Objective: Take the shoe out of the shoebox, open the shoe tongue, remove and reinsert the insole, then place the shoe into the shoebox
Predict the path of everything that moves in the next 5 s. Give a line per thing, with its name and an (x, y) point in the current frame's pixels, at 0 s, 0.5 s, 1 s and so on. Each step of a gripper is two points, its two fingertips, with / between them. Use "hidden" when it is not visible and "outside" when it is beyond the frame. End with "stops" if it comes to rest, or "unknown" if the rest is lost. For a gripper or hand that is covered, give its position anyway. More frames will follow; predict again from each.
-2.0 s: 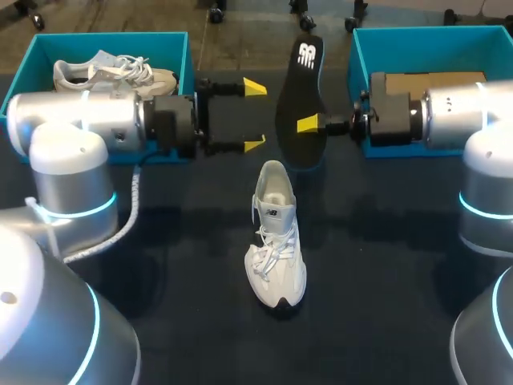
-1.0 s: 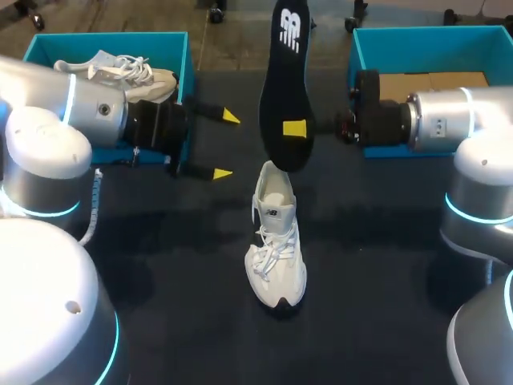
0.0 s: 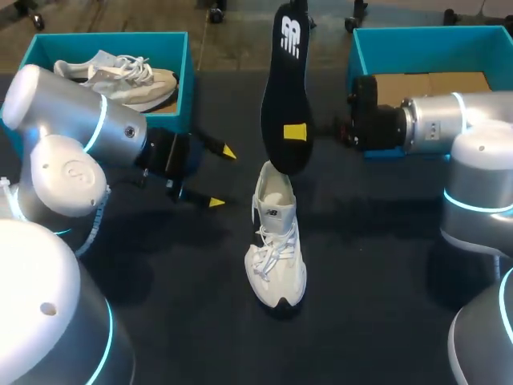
black insole: (287, 92) (283, 109) (280, 115) (277, 121) (271, 124) (267, 132) (268, 144) (270, 156) (272, 162) stops
robot's left gripper: (231, 160)/(222, 200) (235, 160)/(225, 199) (238, 161)/(228, 200) (237, 161)/(229, 198) (243, 170)/(237, 203) (245, 178)/(239, 211) (246, 184)/(239, 216) stops
robot's right gripper: (284, 132)/(283, 132) (280, 145)/(280, 145) (274, 150)/(274, 149) (273, 157)/(273, 156) (270, 157)/(270, 156) (265, 164)/(265, 163) (264, 176)/(264, 175) (267, 188)/(267, 188) (268, 199)/(268, 198) (266, 196)/(268, 191) (267, 182)/(269, 176)

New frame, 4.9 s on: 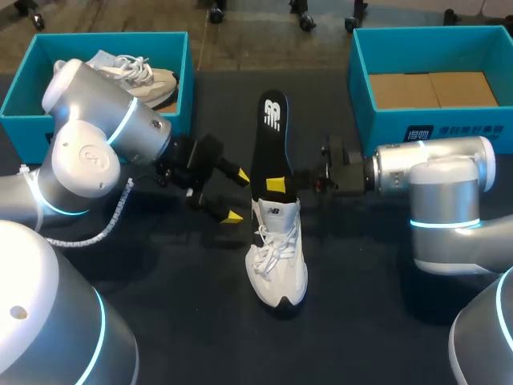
black insole: (273, 164) (273, 164) (273, 175) (274, 185) (275, 186) (276, 188) (276, 201) (276, 207) (276, 208) (276, 209) (276, 222)
robot's right gripper: (267, 185)/(269, 179) (270, 174)/(271, 172) (272, 190)/(272, 189) (271, 203)/(271, 203) (271, 194)/(272, 192) (271, 180)/(271, 179) (269, 195)/(269, 195) (267, 206)/(267, 205) (270, 192)/(271, 190) (270, 186)/(270, 186) (267, 209)/(267, 209)

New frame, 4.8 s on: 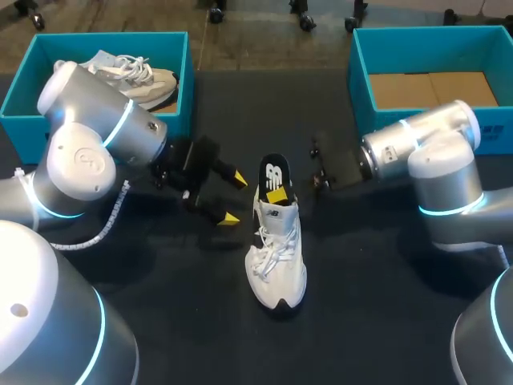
black insole: (276, 221) (276, 224) (277, 226) (277, 231) stops
robot's left gripper: (243, 189)/(237, 221) (244, 191)/(238, 222) (242, 190)/(236, 221) (241, 190)/(235, 222) (242, 191)/(235, 223) (241, 191)/(235, 222) (239, 191)/(233, 223) (237, 191)/(231, 223) (233, 190)/(226, 223) (225, 175)/(216, 208) (207, 162)/(197, 196)
robot's right gripper: (268, 200)/(268, 200) (268, 209)/(268, 209) (271, 192)/(273, 192) (273, 193)/(273, 193) (270, 207)/(270, 208) (267, 199)/(269, 199) (266, 190)/(268, 189) (265, 173)/(267, 172) (268, 149)/(270, 146) (277, 148)/(280, 145) (287, 158)/(287, 158)

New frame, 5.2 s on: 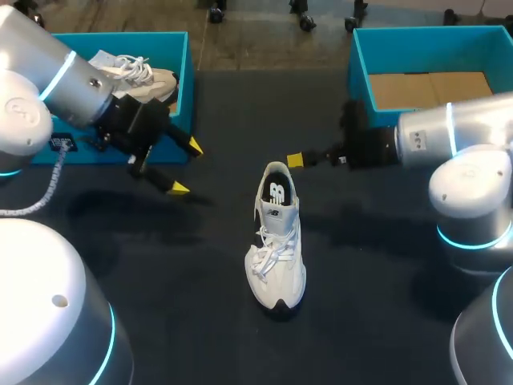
robot's left gripper: (199, 157)/(187, 191) (186, 150)/(175, 184) stops
robot's right gripper: (289, 162)/(289, 162) (286, 160)/(286, 160) (288, 164)/(288, 164) (276, 166)/(276, 166) (274, 169)/(274, 169) (279, 156)/(279, 156) (280, 168)/(280, 168) (278, 192)/(278, 192) (283, 208)/(283, 208) (277, 215)/(277, 215) (281, 198)/(281, 198)

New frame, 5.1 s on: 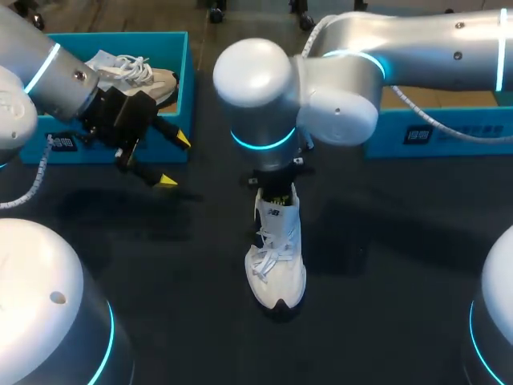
robot's right gripper: (282, 198)/(282, 198) (277, 207)/(277, 207) (283, 193)/(283, 193) (286, 196)/(286, 196) (278, 202)/(278, 202) (281, 199)/(281, 199) (290, 209)/(290, 209) (281, 209)/(281, 209) (278, 193)/(278, 193) (277, 200)/(277, 200) (274, 201)/(274, 201)

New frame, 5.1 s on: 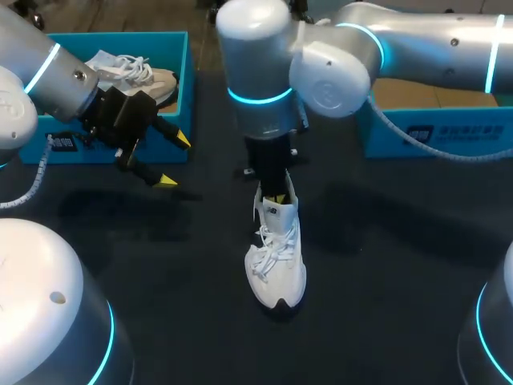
robot's right gripper: (275, 204)/(275, 204) (268, 214)/(288, 212) (256, 210)/(297, 208) (253, 213)/(295, 212) (252, 217)/(295, 218) (253, 225)/(299, 228) (249, 232)/(295, 237) (263, 228)/(289, 230) (270, 217)/(287, 217) (278, 211)/(287, 211) (281, 206)/(291, 205)

